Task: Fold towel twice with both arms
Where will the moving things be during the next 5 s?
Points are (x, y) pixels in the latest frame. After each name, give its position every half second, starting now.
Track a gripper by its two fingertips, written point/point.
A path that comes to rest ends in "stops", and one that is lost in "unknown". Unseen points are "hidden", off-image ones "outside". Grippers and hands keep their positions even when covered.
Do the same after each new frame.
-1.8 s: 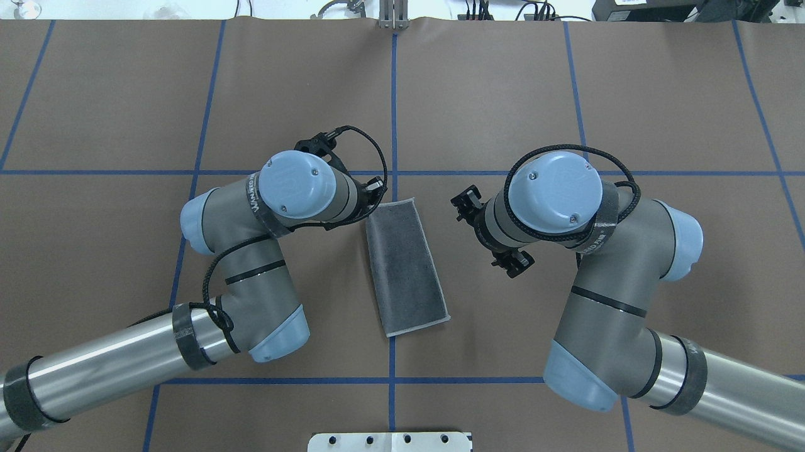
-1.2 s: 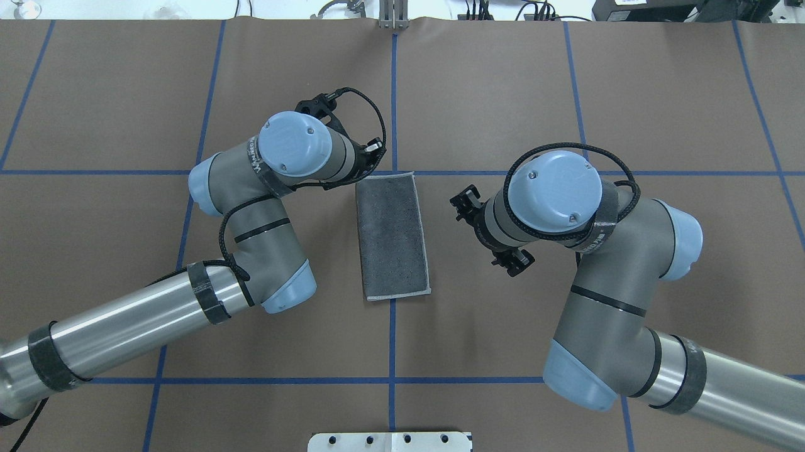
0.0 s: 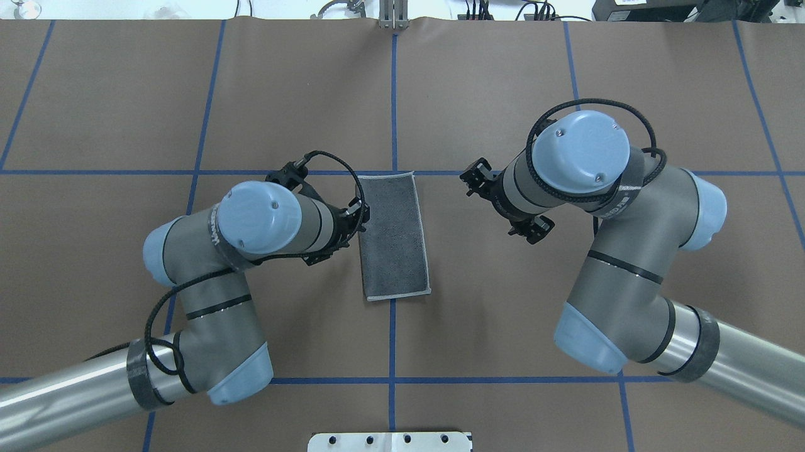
gray and pink towel: (392, 236) (392, 236) (392, 236) (392, 236) (392, 236) (388, 240) (382, 246) (379, 247) (384, 238) (389, 219) (388, 209)
robot's left gripper: (348, 241)/(364, 226) (358, 289)/(370, 276) (364, 304)/(375, 293) (367, 305)/(376, 296) (373, 300)/(373, 300) (374, 298)/(374, 298) (350, 303)/(350, 303) (368, 293)/(368, 293) (386, 226)/(386, 226) (393, 183)/(393, 182) (386, 169)/(386, 168)
robot's right gripper: (472, 194)/(510, 229) (493, 181)/(534, 214) (496, 181)/(536, 214) stops

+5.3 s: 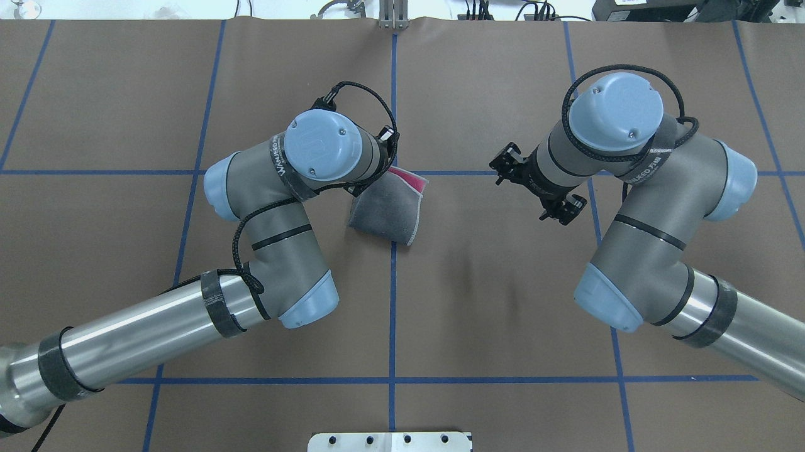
robot's left gripper: (383, 167)/(383, 166) (374, 178)/(374, 177) (368, 183)/(368, 182) (358, 167)/(358, 167) (353, 175)/(359, 166) (348, 197)/(367, 169) (353, 217)/(372, 190) (344, 228)/(363, 201) (330, 232)/(350, 204) (285, 230)/(307, 202) (256, 224)/(279, 196)
robot's right gripper: (502, 182)/(541, 214) (501, 183)/(540, 215) (499, 184)/(539, 216) (497, 184)/(537, 216) (498, 185)/(537, 217) (497, 185)/(537, 217) (497, 185)/(537, 217) (497, 186)/(537, 218) (493, 184)/(532, 216) (447, 157)/(483, 190) (407, 127)/(443, 156)

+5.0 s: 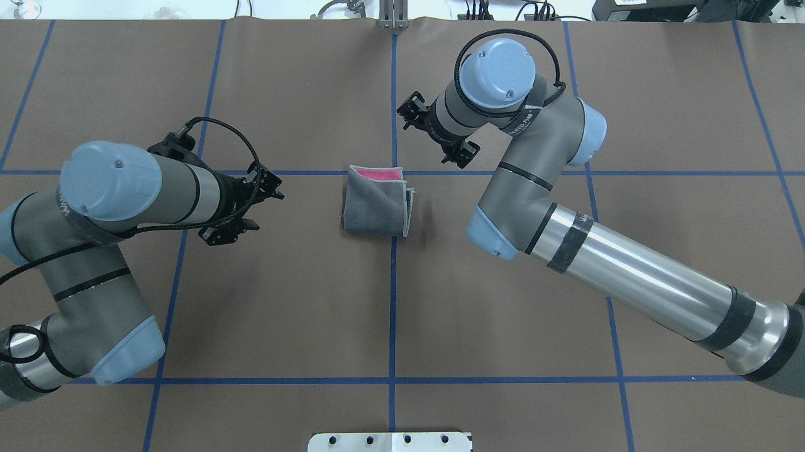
robot's right gripper: (408, 127)/(443, 157) (396, 137)/(429, 154) (378, 140)/(406, 151) (377, 145)/(405, 151) (381, 152)/(404, 157) (383, 156)/(406, 160) (387, 160)/(400, 162) (392, 162)/(392, 162) (403, 169)/(403, 169) (401, 168)/(405, 168) (391, 165)/(415, 170)

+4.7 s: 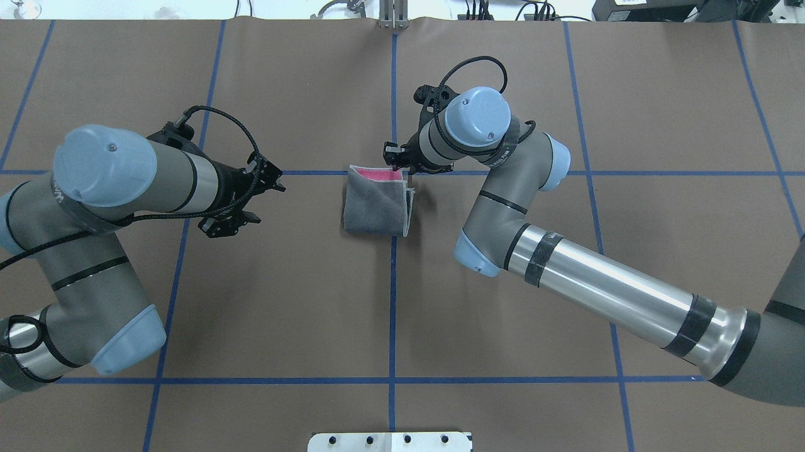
robot's right gripper: (399, 167)/(407, 169) (389, 165)/(415, 170) (387, 166)/(409, 171) (386, 168)/(404, 172) (393, 171)/(395, 172) (392, 169)/(393, 169) (397, 175)/(397, 175) (401, 182)/(401, 183) (403, 184)/(403, 185) (410, 188)/(410, 188) (393, 179)/(419, 185)

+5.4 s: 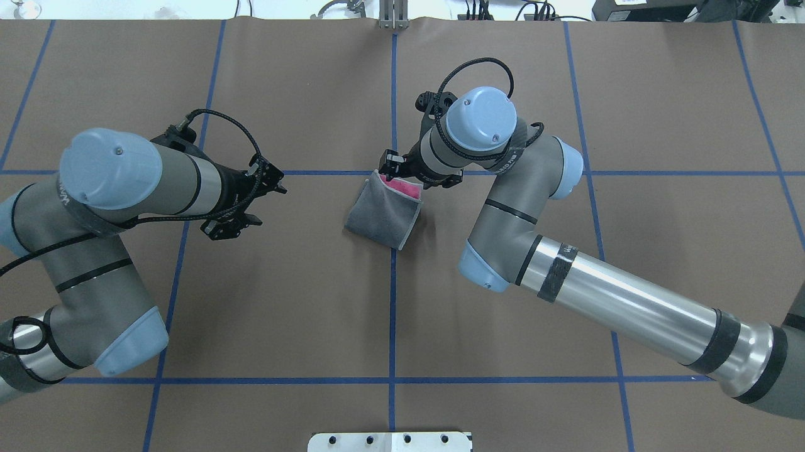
robot's left gripper: (260, 221)/(283, 191) (260, 220)/(283, 191) (260, 221)/(283, 191) (260, 221)/(283, 192) (260, 221)/(283, 192) (262, 221)/(285, 191) (263, 221)/(285, 191) (262, 220)/(285, 191) (244, 205)/(269, 177) (155, 193)/(189, 174) outside/(41, 193)
robot's right gripper: (390, 181)/(432, 190) (390, 195)/(431, 203) (397, 201)/(425, 206) (410, 206)/(411, 206) (411, 193)/(412, 193) (413, 186)/(414, 186) (407, 182)/(412, 183) (401, 162)/(436, 169) (451, 143)/(493, 153) (549, 139)/(595, 145) (666, 153)/(716, 153)

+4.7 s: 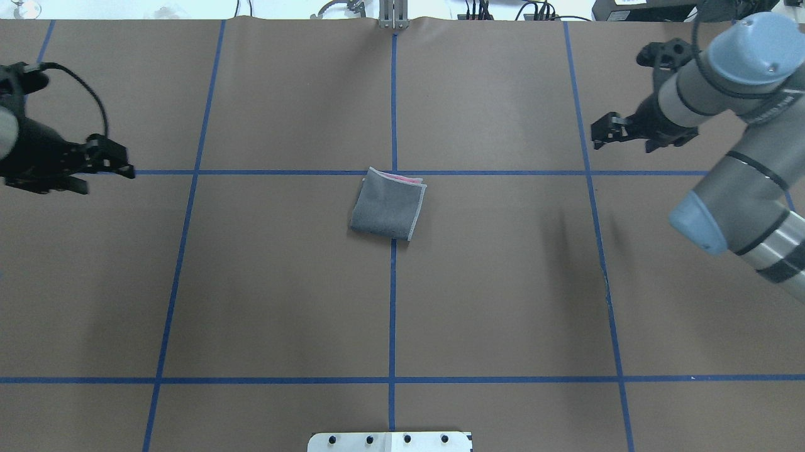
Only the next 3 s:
robot's left gripper: (91, 191)/(133, 177) outside outside outside outside outside outside
robot's right gripper: (594, 145)/(642, 148) (716, 154)/(767, 151) outside outside outside stops

